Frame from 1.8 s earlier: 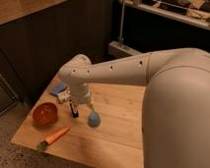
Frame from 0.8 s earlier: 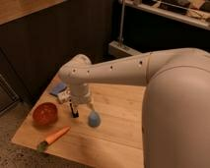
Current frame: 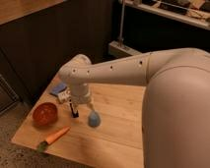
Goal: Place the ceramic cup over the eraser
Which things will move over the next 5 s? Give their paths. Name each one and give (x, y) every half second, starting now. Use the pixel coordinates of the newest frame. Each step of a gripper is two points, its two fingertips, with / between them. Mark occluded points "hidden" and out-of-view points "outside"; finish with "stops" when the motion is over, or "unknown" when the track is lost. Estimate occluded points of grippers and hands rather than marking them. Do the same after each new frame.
robot's right gripper: (73, 112)/(93, 109) (73, 112)/(93, 109) (76, 107)/(97, 106) (79, 108)/(100, 108) (82, 107)/(102, 107) (83, 108)/(102, 109) (83, 111)/(102, 111) (83, 112)/(102, 112) (83, 112)/(102, 112) (84, 112)/(102, 113) (83, 114)/(101, 114)

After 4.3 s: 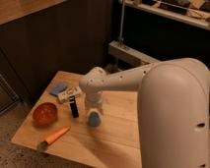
blue-grey ceramic cup: (94, 119) (94, 119) (94, 119) (94, 119) (94, 119) (94, 119) (94, 118) (94, 115) (91, 106) (88, 95) (81, 90)
robot's right gripper: (84, 112)/(102, 113) (83, 113)/(101, 113) (83, 115)/(101, 114) (83, 115)/(101, 115) (84, 116)/(102, 116) (85, 118)/(101, 118) (90, 119)/(94, 119) (92, 113)/(94, 113) (93, 105)/(94, 105) (90, 94)/(91, 93) (83, 90)/(85, 89)

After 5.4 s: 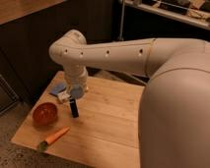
blue-grey ceramic cup: (77, 91) (72, 98) (72, 99) (73, 99) (73, 98) (72, 98) (72, 100) (71, 102) (69, 102) (71, 102) (72, 102)
robot's right gripper: (78, 90)/(80, 90) (74, 97)/(75, 96) (73, 98)/(74, 98) (74, 97)/(76, 97) (74, 96)/(75, 95) (74, 97)/(75, 97) (73, 99)/(75, 99) (70, 102)/(77, 100) (59, 104)/(79, 98) (61, 105)/(81, 98) (59, 106)/(80, 98)

